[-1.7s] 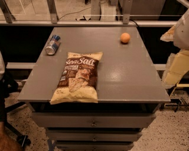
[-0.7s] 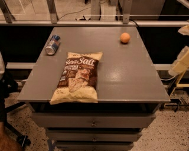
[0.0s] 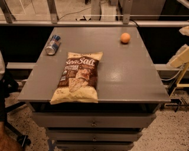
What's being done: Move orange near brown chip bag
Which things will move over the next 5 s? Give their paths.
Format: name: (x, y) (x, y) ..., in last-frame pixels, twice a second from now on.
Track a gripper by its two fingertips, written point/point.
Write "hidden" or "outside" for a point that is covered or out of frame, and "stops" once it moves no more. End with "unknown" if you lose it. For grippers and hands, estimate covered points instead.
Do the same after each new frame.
robot gripper: (168, 66)/(180, 31) (166, 65)/(178, 30) (160, 63)/(171, 30) (152, 59)/(162, 29) (144, 55)/(153, 29) (141, 53)/(150, 27) (139, 51)/(148, 25) (135, 50)/(146, 25) (132, 50)/(143, 27) (131, 49)/(142, 28) (129, 49)/(141, 28)

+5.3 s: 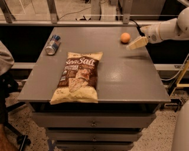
robot gripper: (128, 48)/(141, 29) (126, 47)/(139, 28) (124, 47)/(136, 27) (123, 46)/(137, 27) (122, 46)/(138, 28) (122, 46)/(138, 29) (121, 46)/(138, 29) (121, 46)/(137, 29) (120, 45)/(133, 30) (121, 41)/(126, 34) (121, 40)/(125, 34)

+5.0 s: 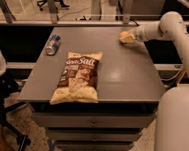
orange: (124, 36) (120, 36) (116, 37) (112, 43) (111, 45) (109, 49) (106, 53) (103, 56) (102, 58) (101, 60) (101, 61)
brown chip bag: (78, 78) (78, 78) (78, 78) (78, 78) (78, 78) (77, 78) (76, 80) (70, 83) (68, 84) stops
robot gripper: (121, 40)/(125, 34) (118, 40)/(121, 33) (114, 41)/(116, 34) (110, 48)/(112, 40) (109, 50)/(111, 42) (107, 54)/(109, 45) (105, 58)/(105, 49) (102, 62)/(102, 52) (101, 64)/(101, 54) (100, 65)/(101, 55) (100, 67)/(100, 56)

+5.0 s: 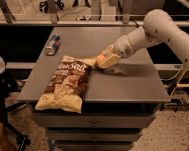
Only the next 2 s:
robot gripper: (100, 67)/(100, 56) (99, 68)/(99, 55) (105, 70)/(106, 52) (114, 72)/(116, 47) (123, 73)/(127, 42)

